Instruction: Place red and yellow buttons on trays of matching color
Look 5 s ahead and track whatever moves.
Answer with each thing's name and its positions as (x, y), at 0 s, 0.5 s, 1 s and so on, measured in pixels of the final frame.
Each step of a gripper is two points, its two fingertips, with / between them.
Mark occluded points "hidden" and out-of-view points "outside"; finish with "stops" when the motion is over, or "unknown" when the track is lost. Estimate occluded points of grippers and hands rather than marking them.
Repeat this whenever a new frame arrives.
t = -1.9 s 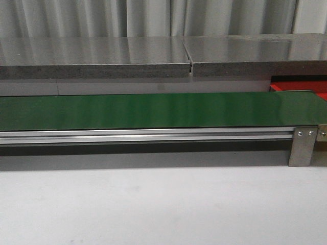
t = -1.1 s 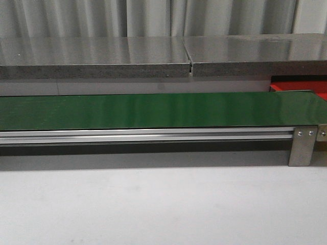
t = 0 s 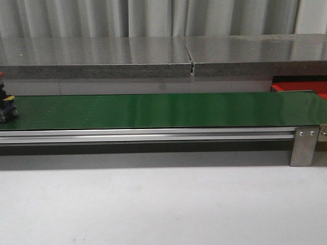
red push button: (2, 97) (14, 97) (32, 97) (49, 96) (66, 96) (83, 95) (101, 95) (119, 95) (136, 95) (154, 95) (172, 94)
yellow push button: hidden hidden hidden hidden hidden hidden hidden hidden (0, 97) (15, 97) (30, 96)
robot's right gripper: outside outside outside outside outside outside outside outside outside (234, 1)/(261, 2) (179, 59)/(208, 58)

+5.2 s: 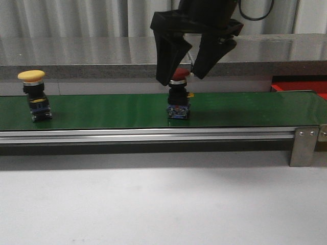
red push button: (179, 94) (201, 70) (219, 51) hidden hidden hidden hidden hidden hidden hidden hidden
yellow push button: (36, 96) (54, 96) (72, 95) (90, 95) (109, 95) (128, 94) (144, 94) (160, 94) (178, 94) (197, 93) (215, 93)
robot's right gripper: (170, 75)/(199, 72) (174, 83)/(190, 81) (227, 28)/(244, 28) outside outside outside outside outside outside (296, 30)/outside (230, 63)/(260, 62)

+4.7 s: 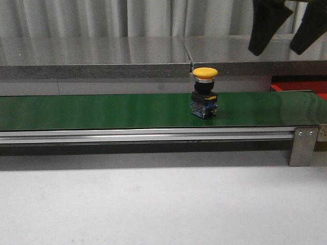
yellow push button: (205, 93) (222, 93) (235, 92) hidden hidden hidden hidden hidden hidden hidden hidden
robot's right gripper: (265, 45)/(298, 46) (225, 71)/(254, 70) (228, 79)/(244, 78) (265, 60)/(284, 60) outside outside outside outside outside outside outside

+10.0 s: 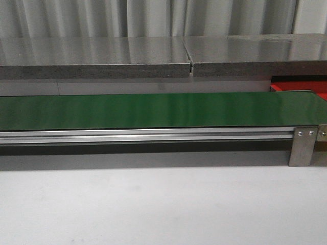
red push button: hidden hidden hidden hidden hidden (5, 92) (17, 91) (34, 91) (51, 91) (69, 90) (86, 90)

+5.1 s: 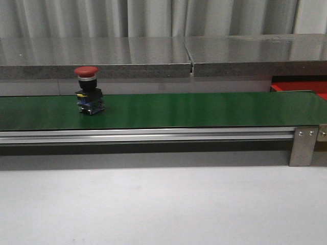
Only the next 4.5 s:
red push button: (89, 90) (105, 90) (121, 90) (137, 90) (153, 89) (169, 89) (186, 89) (202, 88) (243, 62) (290, 45)
yellow push button: hidden hidden hidden hidden hidden (21, 95) (32, 95) (49, 95) (66, 95) (83, 94)
robot's right gripper: outside outside outside outside outside (258, 12)/(291, 14) (204, 43)/(232, 43) (188, 75)/(213, 74) (199, 68)/(215, 67) (283, 31)/(301, 32)

